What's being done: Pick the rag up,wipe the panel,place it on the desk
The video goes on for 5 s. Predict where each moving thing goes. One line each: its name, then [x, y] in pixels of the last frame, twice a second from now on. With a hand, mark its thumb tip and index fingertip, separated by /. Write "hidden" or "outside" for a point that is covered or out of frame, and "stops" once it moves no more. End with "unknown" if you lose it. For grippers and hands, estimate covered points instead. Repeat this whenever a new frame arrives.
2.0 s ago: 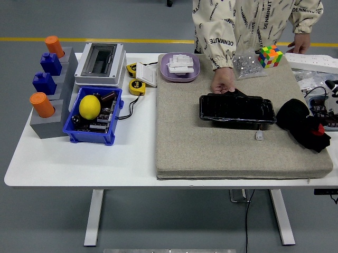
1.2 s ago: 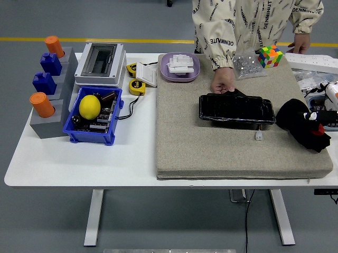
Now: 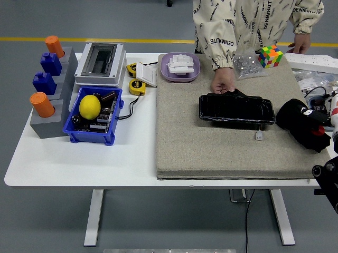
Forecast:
white and black robot hand: [301, 109]/[323, 96] [281, 107]/[303, 94] [289, 112]/[309, 103] [286, 121]/[307, 109] [288, 122]/[308, 109] [290, 125]/[309, 112] [288, 125]/[307, 113] [284, 123]/[304, 113] [287, 125]/[305, 114] [291, 127]/[308, 116] [292, 127]/[311, 118]

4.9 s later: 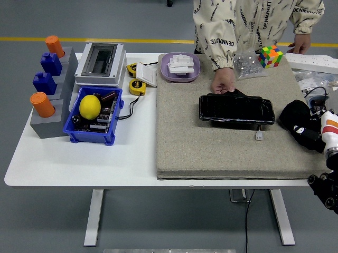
black rag with red patch: [304, 125] [305, 125] [306, 126] [308, 124] [310, 123] [311, 116] [303, 105] [286, 100] [265, 101] [242, 103] [218, 107]
white and black robot hand: [292, 127]/[311, 118] [294, 125]/[312, 116] [295, 125]/[313, 116] [297, 120]/[315, 111] [300, 121]/[317, 109] [303, 118]/[317, 105] [297, 108]/[308, 97] [280, 103]/[289, 93] [259, 107]/[265, 96] [237, 109]/[241, 98] [212, 113]/[213, 102]
human hand on the right: [289, 46]/[287, 52] [289, 46]/[287, 52] [290, 47]/[290, 53] [294, 51]/[316, 55] [296, 53]/[326, 56] stops

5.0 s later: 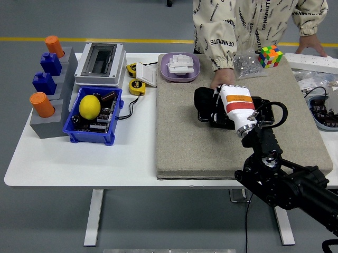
black rag with red patch: [218, 107] [193, 112] [203, 109] [217, 108] [234, 108] [262, 107] [280, 109] [278, 107] [273, 106] [256, 106] [227, 108]
white and black robot hand: [212, 113]/[213, 102] [191, 120]/[189, 106] [200, 115]/[201, 103] [214, 113]/[215, 100] [233, 112]/[233, 100] [260, 113]/[260, 100] [279, 115]/[280, 103] [277, 114]/[279, 101] [272, 113]/[273, 101] [254, 113]/[255, 100] [225, 114]/[224, 101]

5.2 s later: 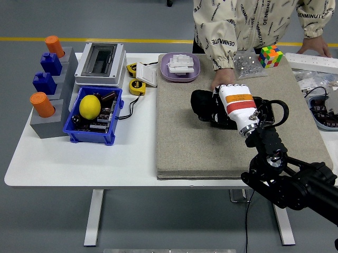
black rag with red patch: [215, 109] [195, 114] [201, 115] [217, 112] [248, 110] [274, 109] [288, 110] [284, 111] [266, 110] [241, 107] [216, 107]
white and black robot hand: [213, 114]/[212, 102] [194, 121]/[191, 106] [201, 121]/[198, 107] [216, 117]/[213, 103] [248, 115]/[246, 102] [274, 115]/[273, 102] [287, 117]/[287, 104] [282, 118]/[282, 105] [266, 116]/[264, 103] [241, 112]/[239, 100] [217, 112]/[214, 100]

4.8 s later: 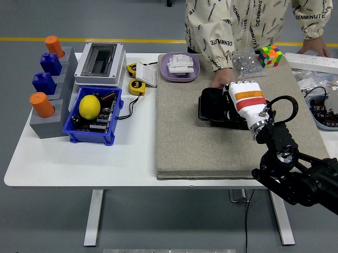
black rag with red patch: [225, 106] [203, 109] [197, 113] [211, 112] [229, 113] [262, 111] [287, 114] [297, 115] [306, 123] [312, 126] [310, 123]
white and black robot hand: [226, 111]/[223, 98] [203, 115]/[200, 102] [199, 119]/[193, 105] [212, 119]/[207, 105] [229, 118]/[226, 104] [262, 117]/[260, 103] [286, 122]/[285, 106] [298, 123]/[297, 108] [305, 129]/[309, 114] [310, 130]/[316, 116] [306, 126]/[314, 112]

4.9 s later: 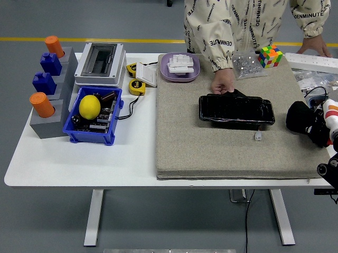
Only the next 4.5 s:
black rag with red patch: [311, 123] [308, 122] [308, 122] [311, 120] [301, 117] [297, 111] [296, 110] stops
white and black robot hand: [308, 126]/[315, 112] [299, 124]/[309, 110] [292, 120]/[308, 108] [296, 113]/[312, 101] [299, 111]/[317, 101] [307, 101]/[328, 88] outside outside outside outside
human hand on the right: [297, 53]/[324, 56] [314, 49]/[330, 50] [296, 48]/[306, 60] [283, 91]/[286, 101] [284, 93]/[295, 99] [280, 89]/[297, 99] [277, 95]/[292, 109] [285, 102]/[297, 110] [293, 99]/[307, 101] [283, 89]/[308, 100]

